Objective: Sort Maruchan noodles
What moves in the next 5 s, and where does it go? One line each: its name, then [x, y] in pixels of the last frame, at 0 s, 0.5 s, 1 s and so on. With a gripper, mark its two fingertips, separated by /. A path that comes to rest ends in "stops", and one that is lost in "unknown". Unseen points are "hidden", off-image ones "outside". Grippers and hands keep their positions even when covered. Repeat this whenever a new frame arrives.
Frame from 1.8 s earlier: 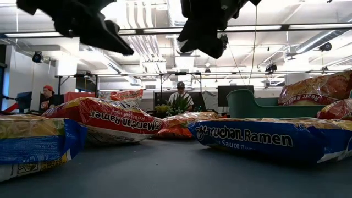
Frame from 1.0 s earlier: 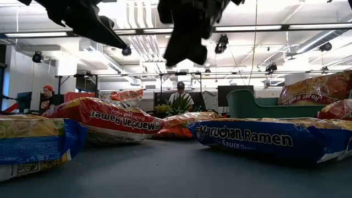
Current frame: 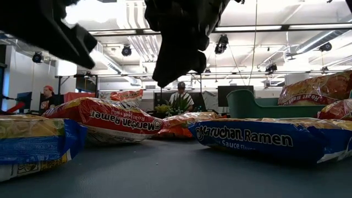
red roast beef ramen packet: [102, 120] [102, 120] [109, 122] [108, 120] [107, 118] [107, 106] [135, 84] [192, 62] [252, 45] [282, 51] [290, 71]
orange chicken ramen packet: [183, 125] [183, 125] [183, 125] [177, 125] stops
robot's left gripper: [91, 66]/[77, 59] [77, 105]/[70, 104] [64, 125]/[59, 124] [56, 132]/[51, 131] [56, 132]/[51, 130] [63, 112]/[59, 111] [88, 38]/[85, 36] outside [123, 6]/[123, 6] [122, 12]/[122, 13] [122, 13]/[122, 14]
robot's right gripper: [156, 80]/[160, 86] [136, 88]/[153, 103] [123, 93]/[144, 113] [97, 87]/[115, 118] [100, 93]/[111, 112] [103, 87]/[109, 99] [138, 66]/[143, 75] [179, 35]/[184, 43] [241, 29]/[248, 34] [278, 53]/[287, 54] [281, 76]/[290, 76]

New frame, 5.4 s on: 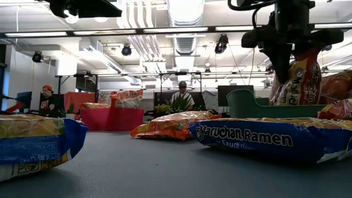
robot's left gripper: [122, 13]/[122, 14] [122, 14]/[121, 14] [122, 14]/[121, 14] [122, 14]/[121, 14] [123, 9]/[123, 9] [123, 8]/[123, 7] [136, 17]/[136, 16] [143, 44]/[143, 44] [146, 77]/[146, 78] [149, 94]/[148, 95] [137, 83]/[136, 84]
robot's right gripper: [284, 84]/[299, 83] [285, 75]/[302, 74] [258, 54]/[272, 57] [254, 58]/[263, 59] [208, 58]/[211, 61] [218, 40]/[219, 45] [226, 29]/[225, 37] [226, 32]/[225, 40] [222, 23]/[222, 32] [214, 26]/[215, 33] [212, 46]/[212, 49]

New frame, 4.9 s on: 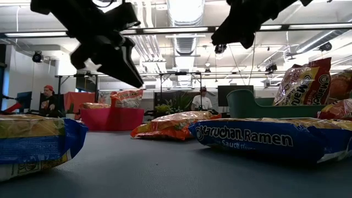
orange chicken ramen packet: [176, 125] [176, 125] [176, 125] [176, 125] [176, 125] [176, 125] [176, 126] [176, 126] [175, 125] [174, 123] [171, 119]
robot's left gripper: [141, 84]/[140, 85] [131, 87]/[130, 87] [129, 92]/[126, 93] [155, 93]/[154, 93] [166, 110]/[165, 110] [158, 125]/[157, 125] [148, 136]/[147, 135] [149, 135]/[148, 134] [149, 134]/[148, 134] [149, 135]/[147, 134] [145, 120]/[144, 119]
robot's right gripper: [211, 40]/[212, 44] [208, 64]/[208, 65] [197, 62]/[200, 68] [194, 86]/[200, 95] [189, 100]/[195, 111] [181, 98]/[189, 111] [180, 115]/[189, 128] [174, 113]/[181, 128] [169, 107]/[176, 124] [171, 110]/[174, 119] [168, 102]/[170, 108]

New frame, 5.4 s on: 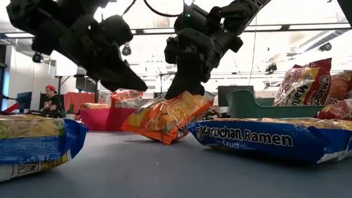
orange chicken ramen packet: [169, 117] [164, 115] [161, 114] [159, 112] [156, 97] [151, 67] [134, 42] [115, 56] [113, 79] [116, 95] [114, 103]
robot's left gripper: [145, 87]/[144, 84] [148, 85]/[147, 78] [156, 101]/[154, 91] [162, 101]/[160, 94] [161, 96]/[160, 91] [154, 55]/[152, 50] [138, 27]/[137, 24] [115, 44]/[118, 46] [112, 72]/[116, 73] [114, 85]/[119, 87] [114, 90]/[119, 92]
robot's right gripper: [167, 99]/[167, 103] [164, 98]/[164, 100] [159, 89]/[158, 92] [157, 87]/[157, 89] [162, 69]/[160, 78] [185, 38]/[181, 51] [195, 22]/[191, 37] [195, 25]/[190, 39] stops

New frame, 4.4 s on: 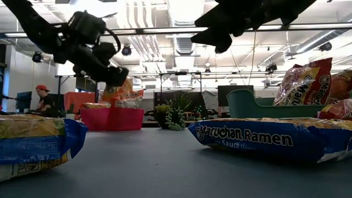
orange chicken ramen packet: [117, 93] [114, 103] stops
robot's left gripper: [115, 82]/[120, 84] [114, 90]/[119, 92] [112, 89]/[121, 91] [111, 71]/[120, 72] [113, 73]/[123, 74] [126, 43]/[133, 42] [126, 31]/[130, 30] [129, 32]/[133, 32] [130, 35]/[134, 36] stops
robot's right gripper: [195, 25]/[191, 39] [195, 25]/[191, 39] [194, 25]/[191, 40] [194, 24]/[191, 40] [194, 24]/[191, 40] [192, 26]/[191, 43] [190, 23]/[193, 40] [200, 20]/[208, 39] outside/[204, 25] [251, 14]/[271, 33] [343, 15]/outside

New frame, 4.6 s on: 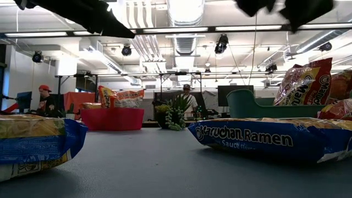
blue soy sauce ramen packet: [276, 139] [276, 139] [276, 139] [276, 139] [276, 139] [276, 139] [276, 139] [276, 139] [258, 137] [240, 136] [229, 135]
robot's left gripper: [130, 35]/[134, 36] [130, 35]/[134, 36] [130, 35]/[134, 36] [130, 35]/[134, 36] [135, 31]/[136, 31] outside outside outside [144, 6]/outside [139, 6]/[119, 0] [145, 9]/[125, 4]
robot's right gripper: [276, 12]/[297, 31] [347, 12]/outside outside outside/[271, 21] outside/[258, 30] outside outside outside [336, 82]/[336, 106] [274, 120]/[277, 125] [218, 76]/[221, 81]

